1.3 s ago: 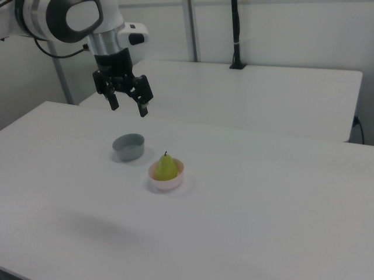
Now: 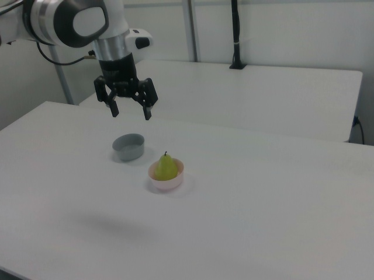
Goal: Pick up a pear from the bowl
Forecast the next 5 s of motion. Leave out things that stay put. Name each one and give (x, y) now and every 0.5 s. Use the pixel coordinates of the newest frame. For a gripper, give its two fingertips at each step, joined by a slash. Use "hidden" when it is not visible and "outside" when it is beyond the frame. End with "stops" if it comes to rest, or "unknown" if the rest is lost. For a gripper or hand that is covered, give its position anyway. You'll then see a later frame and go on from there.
green pear: (166, 169) (166, 169) (166, 169) (166, 169) (166, 169) (166, 168) (168, 165) (172, 156) (178, 149) (195, 160) (210, 170)
gripper: (148, 118)/(118, 116) (164, 131)/(135, 132) (172, 137)/(145, 138) (177, 148)/(151, 149) (177, 159)/(151, 160) (171, 165)/(157, 166) (171, 164)/(158, 165) (171, 152)/(158, 152) (181, 143)/(168, 144) (201, 152)/(185, 151) (221, 169)/(206, 168)

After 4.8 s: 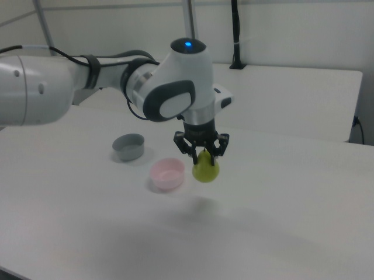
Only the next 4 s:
green pear: (206, 167) (217, 177) (228, 188) (233, 192) stops
gripper: (213, 163)/(197, 162) (234, 179)/(219, 178) (240, 189)/(225, 187) (250, 179)/(220, 176) (239, 157)/(208, 153) (202, 133)/(172, 125) (161, 114)/(135, 104) (143, 110)/(117, 101) (149, 109)/(122, 101)

